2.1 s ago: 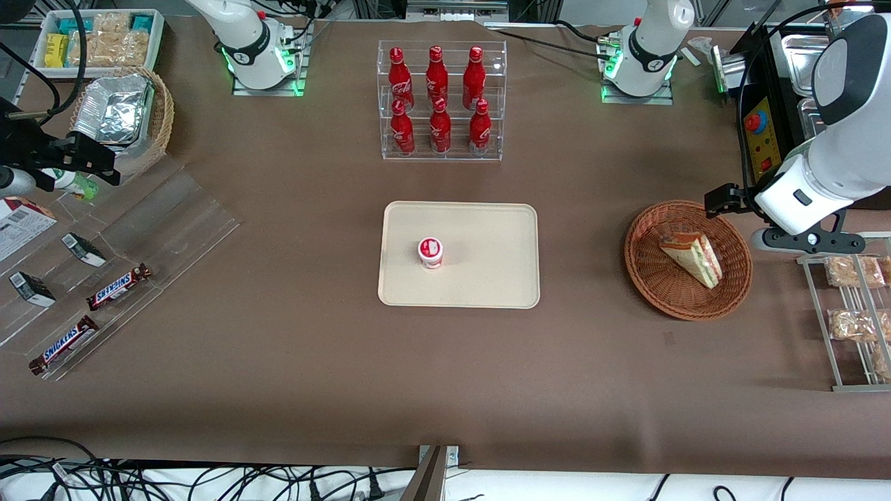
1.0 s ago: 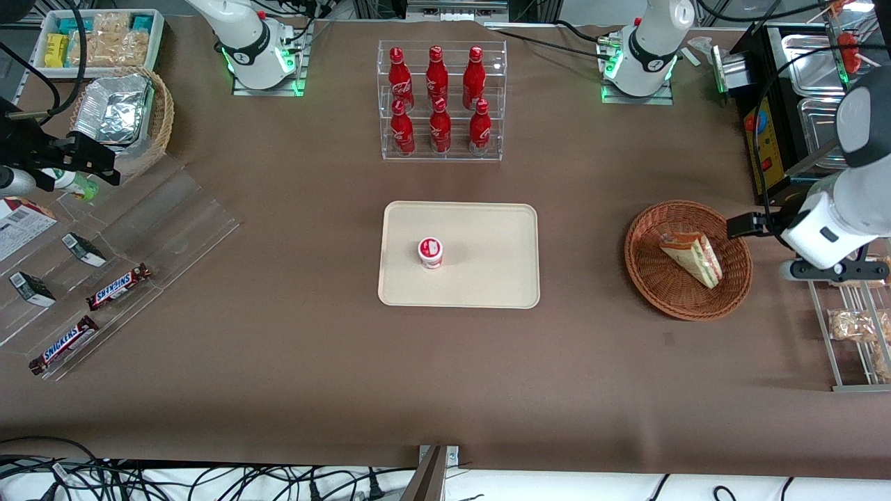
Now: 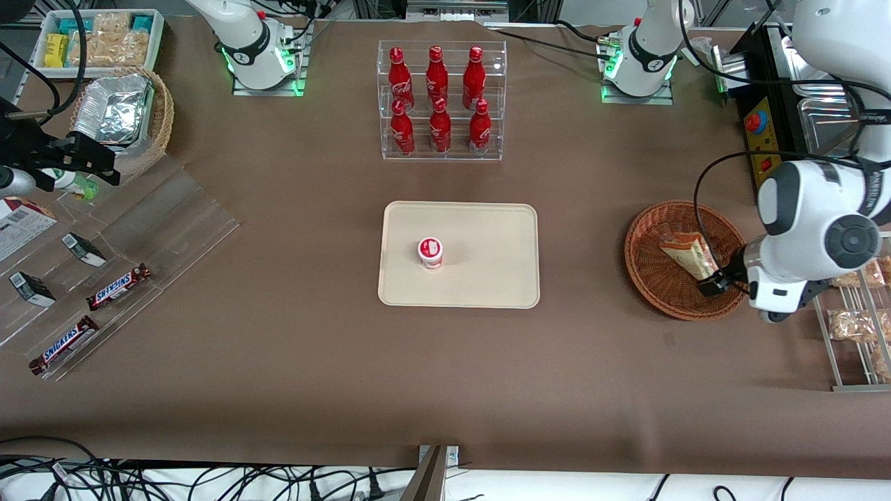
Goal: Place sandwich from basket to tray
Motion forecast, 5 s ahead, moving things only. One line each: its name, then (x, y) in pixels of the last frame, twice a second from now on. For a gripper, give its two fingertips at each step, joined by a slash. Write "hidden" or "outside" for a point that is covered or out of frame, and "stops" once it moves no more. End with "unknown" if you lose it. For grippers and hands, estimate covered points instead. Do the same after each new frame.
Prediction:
wrapped triangular sandwich: (695, 257) (695, 257) (695, 257) (695, 257) (695, 258) (695, 259) (693, 258) (689, 254) (672, 250) (610, 249) (548, 248)
gripper: (703, 284)/(735, 260) (686, 272)/(716, 249) (685, 262)/(713, 238) (680, 261)/(708, 236) (679, 259)/(707, 234) (682, 258)/(707, 235) (688, 252)/(698, 243) (698, 249)/(711, 240) (672, 232)/(689, 226) (604, 213)/(622, 211) (538, 218)/(554, 217)

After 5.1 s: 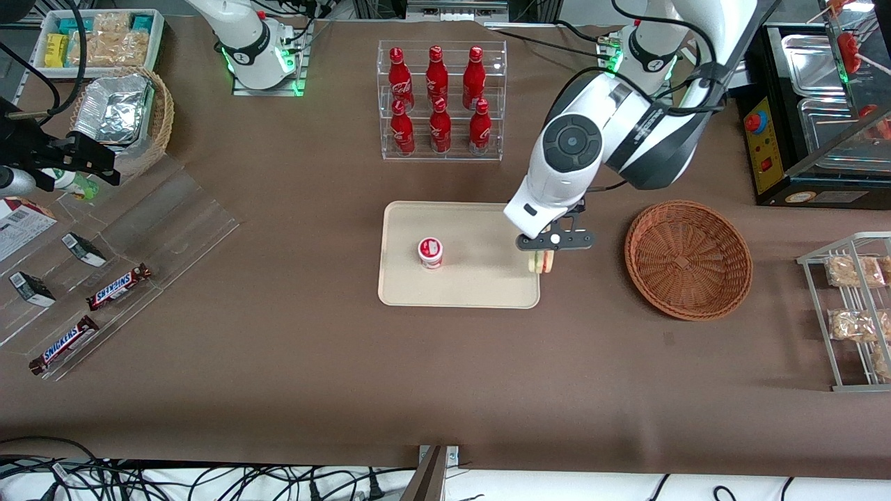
wrapped triangular sandwich: (540, 248) (518, 255) (508, 261) stops
gripper: (533, 219)/(549, 218) (509, 234)/(524, 233) (501, 242)/(515, 240) (496, 243)/(510, 241) (493, 241)/(507, 239) (496, 243)/(510, 240) (492, 244)/(515, 240) (484, 244)/(521, 238) (501, 240)/(541, 228) (549, 235)/(596, 224) (632, 230)/(685, 225)

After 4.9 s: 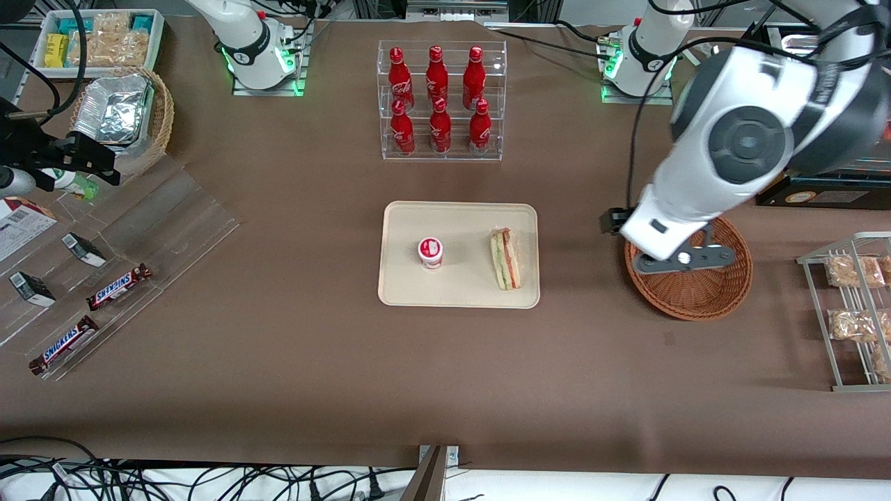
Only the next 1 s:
gripper: (616, 230)/(668, 224) (695, 223)/(751, 224) (700, 220)/(755, 224)

